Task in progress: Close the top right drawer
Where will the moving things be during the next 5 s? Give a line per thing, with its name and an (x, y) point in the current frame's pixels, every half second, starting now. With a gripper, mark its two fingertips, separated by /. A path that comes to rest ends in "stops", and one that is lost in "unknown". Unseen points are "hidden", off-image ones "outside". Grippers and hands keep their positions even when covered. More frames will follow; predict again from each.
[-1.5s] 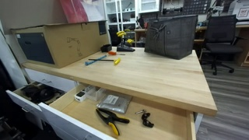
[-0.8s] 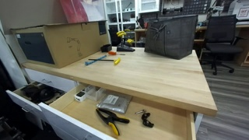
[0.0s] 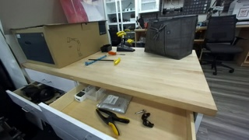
gripper: outside outside outside outside outside outside outside outside (33, 74)/(33, 67) (46, 77)/(44, 71) (46, 90)/(45, 83)

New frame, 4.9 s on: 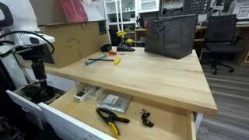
wide white-front wooden drawer: (115, 116) (115, 116) (115, 116) (115, 116) (115, 116) (115, 116) (115, 116) (115, 116) (117, 113) (119, 110) (123, 105)
gripper: (46, 86)/(45, 79) (48, 102)/(46, 95) (50, 111)/(47, 107) (51, 113)/(51, 113) (54, 117)/(54, 117) (54, 121)/(54, 121) (58, 118)/(57, 118) (56, 120)/(56, 120) (62, 115)/(62, 115) (66, 111)/(66, 111) (75, 105)/(75, 105)

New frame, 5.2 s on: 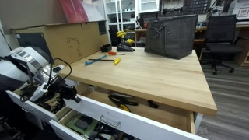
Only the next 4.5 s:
wide white-front wooden drawer: (125, 102) (129, 98) (130, 95) stops
gripper: (79, 101)/(79, 101) (88, 94)/(88, 94) (87, 94)/(87, 94) (68, 101)/(68, 101) (56, 105)/(56, 105) (47, 99)/(47, 99) (38, 79)/(38, 79) (21, 50)/(21, 50) (15, 37)/(14, 38) (13, 35)/(11, 36)

